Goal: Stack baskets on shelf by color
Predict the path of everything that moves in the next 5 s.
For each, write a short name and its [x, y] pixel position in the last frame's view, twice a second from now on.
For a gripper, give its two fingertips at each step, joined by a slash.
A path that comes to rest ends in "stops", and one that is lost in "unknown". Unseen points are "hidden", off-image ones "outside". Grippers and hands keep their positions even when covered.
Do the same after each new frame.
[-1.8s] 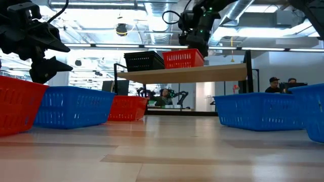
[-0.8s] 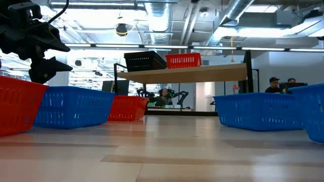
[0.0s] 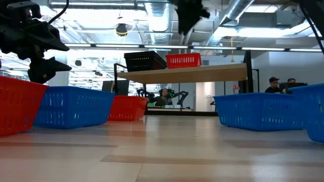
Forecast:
robot's right gripper: [180, 35]/[185, 37] [181, 51]/[185, 52] [177, 54]/[182, 55] [177, 47]/[181, 48] [197, 43]/[201, 43] [202, 53]/[206, 53] [200, 53]/[204, 53] [204, 48]/[208, 48] [218, 49]/[222, 49] [204, 57]/[208, 57] [197, 55]/[201, 56]

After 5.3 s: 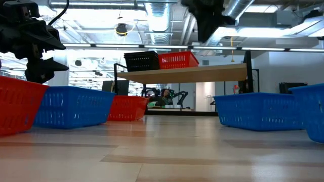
red plastic basket: [122, 108] [122, 108] [122, 108] [118, 101] [119, 80] [144, 2] [157, 17] [170, 33] [183, 48] [184, 54] [184, 59]
blue plastic basket: [70, 107] [70, 107] [70, 107] [54, 107] [40, 106] stops
robot's left gripper: [67, 69]/[65, 51] [67, 69]/[65, 52] [67, 70]/[66, 53] [68, 71]/[67, 54] [69, 71]/[68, 54] [70, 71]/[68, 54] [70, 71]/[68, 54] [74, 72]/[76, 57] stops
robot's right gripper: [199, 41]/[203, 43] [151, 31]/[157, 36] [134, 91]/[148, 96] [137, 103]/[140, 103] [148, 80]/[148, 80] outside [194, 18]/[194, 18] [196, 30]/[196, 30] [195, 51]/[195, 51] [196, 53]/[196, 55] [194, 46]/[195, 51]

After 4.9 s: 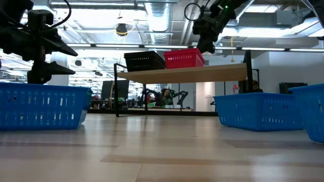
red plastic basket: hidden hidden hidden hidden [2, 80] [4, 89] hidden hidden hidden [196, 7] [191, 25]
robot's left gripper: [74, 73]/[77, 57] [74, 69]/[75, 52] [62, 64]/[59, 44] [56, 62]/[49, 41] [56, 63]/[49, 42] [56, 63]/[49, 42] [56, 63]/[49, 42] [56, 63]/[49, 42] [58, 62]/[52, 41] [76, 69]/[78, 53] [78, 70]/[82, 55]
robot's right gripper: [195, 50]/[196, 55] [194, 13]/[194, 22] outside outside/[36, 15] outside/[18, 99] outside/[18, 101] [12, 94]/[16, 95] outside outside [210, 6]/[210, 6] [199, 37]/[199, 37]

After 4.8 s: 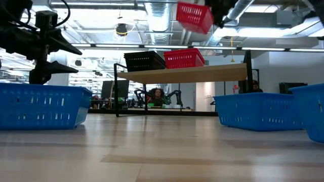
red plastic basket: [195, 18] [185, 35] [188, 47] [186, 48] [184, 50] [183, 52] [182, 55] stops
blue plastic basket: [264, 111] [264, 111] [264, 111] [264, 111] [264, 111] [264, 111] [264, 111] [264, 111] [264, 111] [268, 96] [270, 85]
robot's right gripper: [205, 26]/[205, 26] [196, 43]/[196, 43] [199, 52]/[199, 52] [196, 55]/[196, 56] [195, 54]/[195, 55] [195, 54]/[196, 57] [206, 27]/[209, 32] [271, 40]/[279, 44] [280, 93]/[293, 98] [287, 114]/[290, 115] [282, 42]/[283, 43]

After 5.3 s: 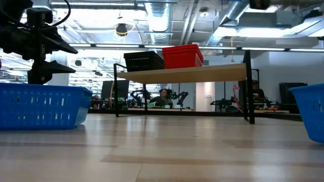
blue plastic basket: hidden [221, 26] [222, 50] [222, 52] [221, 55] stops
blue plastic basket: [318, 112] [318, 112] [318, 112] [318, 112] [318, 112] [318, 112] [318, 112] [318, 112] [314, 95] [282, 23] [223, 13]
robot's right gripper: outside [223, 38]/[223, 39] [222, 60]/[222, 61] [223, 68]/[223, 69] [220, 53]/[223, 58] outside/[237, 11] [312, 19]/[299, 37] outside/[316, 91] outside [274, 27]/[274, 27] [227, 25]/[227, 26]

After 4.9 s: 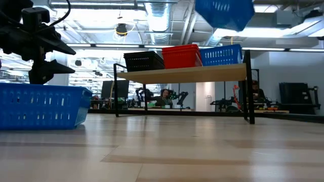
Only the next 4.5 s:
blue plastic basket: [225, 10] [221, 30] [220, 43] [219, 41] [222, 36] [229, 30] [234, 27] [228, 36] [226, 45] [225, 53]
robot's right gripper: [230, 21]/[230, 21] [226, 41]/[226, 41] [222, 51]/[222, 51] [223, 47]/[223, 47] [224, 41]/[224, 41] [227, 35]/[227, 35] [239, 33]/[239, 33] [229, 46]/[230, 46] [230, 50]/[230, 50] [229, 54]/[229, 56]

